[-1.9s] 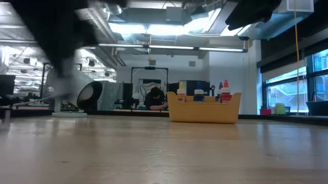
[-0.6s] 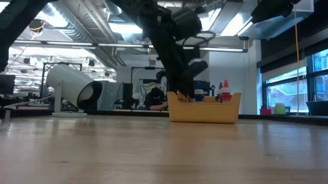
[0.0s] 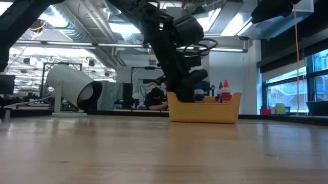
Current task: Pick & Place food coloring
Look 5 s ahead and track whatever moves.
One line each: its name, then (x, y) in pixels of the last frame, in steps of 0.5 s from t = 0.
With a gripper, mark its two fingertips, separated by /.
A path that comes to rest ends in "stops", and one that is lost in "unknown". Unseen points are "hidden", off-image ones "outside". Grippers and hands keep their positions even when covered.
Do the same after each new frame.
dark bottle with white cap: hidden hidden hidden hidden hidden hidden hidden (4, 123) (9, 124) (58, 107) hidden
robot's left gripper: (188, 105)/(192, 105) (186, 89)/(191, 89) (153, 50)/(158, 44) (58, 69)/(68, 69) (15, 92)/(34, 95) (3, 93)/(33, 96) outside/(13, 121) outside/(14, 133) (7, 133)/(17, 135) (112, 76)/(116, 73) outside
robot's right gripper: (252, 17)/(252, 23) (252, 17)/(252, 23) (243, 15)/(244, 21) (220, 15)/(223, 21) (210, 12)/(213, 18) (210, 12)/(213, 18) (210, 12)/(213, 18) (211, 13)/(214, 19) (211, 14)/(214, 19) outside/(209, 5) outside

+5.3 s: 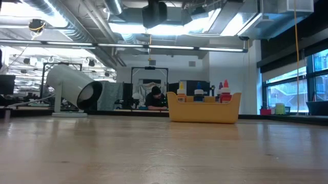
dark bottle with white cap: hidden hidden hidden hidden hidden hidden hidden (201, 63) (201, 101) (194, 124) (186, 124)
robot's left gripper: outside outside outside outside outside outside outside (199, 51)/(201, 49) (199, 85)/(199, 85) (183, 41)/(183, 41) (178, 15)/(178, 14)
robot's right gripper: outside outside outside outside outside outside outside outside outside (225, 3)/(218, 11) (193, 77)/(191, 81)

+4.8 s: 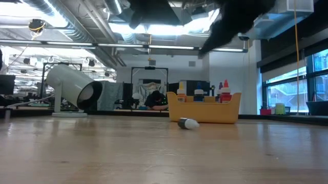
dark bottle with white cap: (188, 124) (184, 124) (183, 124) (192, 85) (197, 71) (198, 88) (199, 101) hidden hidden hidden hidden
robot's left gripper: (178, 24)/(178, 24) (174, 5)/(175, 4) (171, 6)/(171, 4) (163, 15)/(163, 14) (152, 15)/(152, 15) (151, 16)/(152, 15) (151, 15)/(152, 14) (147, 11)/(148, 6) outside (28, 46)/(19, 37) (5, 86)/outside
robot's right gripper: (205, 47)/(200, 53) (183, 112)/(187, 112) (181, 131)/(186, 129) (190, 117)/(190, 116) (193, 55)/(195, 57) (192, 91)/(194, 91) (195, 107)/(196, 106) (195, 107)/(196, 106) (193, 103)/(196, 102) (188, 67)/(191, 70) (188, 59)/(190, 64)

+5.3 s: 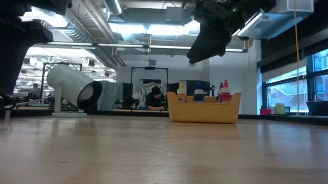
pink-capped food coloring bottle: hidden hidden hidden hidden hidden (103, 71) (194, 53) (191, 81) (189, 97) stops
robot's left gripper: (8, 87)/outside outside outside outside outside (123, 67)/(123, 64) (193, 53)/(196, 52) (190, 84)/(193, 84) (189, 98)/(192, 98) stops
robot's right gripper: (188, 57)/(191, 62) (188, 57)/(191, 62) (188, 57)/(191, 62) (189, 58)/(191, 63) (189, 59)/(192, 64) (205, 25)/(206, 34) (234, 16)/(234, 25) (236, 24)/(237, 30) stops

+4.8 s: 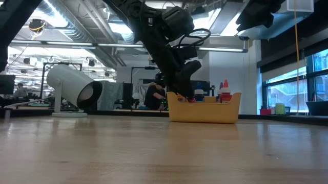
robot's left gripper: (189, 98)/(192, 98) (189, 98)/(193, 98) (187, 69)/(191, 65) outside outside outside outside outside outside outside outside
robot's right gripper: (236, 25)/(237, 31) (236, 25)/(237, 31) (236, 25)/(237, 31) (223, 32)/(225, 38) (201, 30)/(202, 39) (194, 20)/(194, 29) (191, 13)/(191, 23) (189, 8)/(189, 19) (190, 4)/(190, 16) (191, 5)/(191, 17) (194, 11)/(194, 22)

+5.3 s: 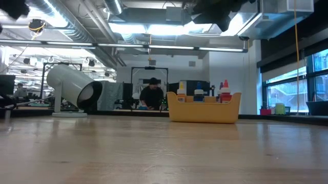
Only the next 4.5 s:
robot's left gripper: outside outside outside outside (133, 3)/outside outside outside outside outside outside
robot's right gripper: (195, 12)/(194, 23) (195, 13)/(195, 23) (195, 13)/(195, 23) (196, 12)/(195, 23) outside outside outside outside outside outside

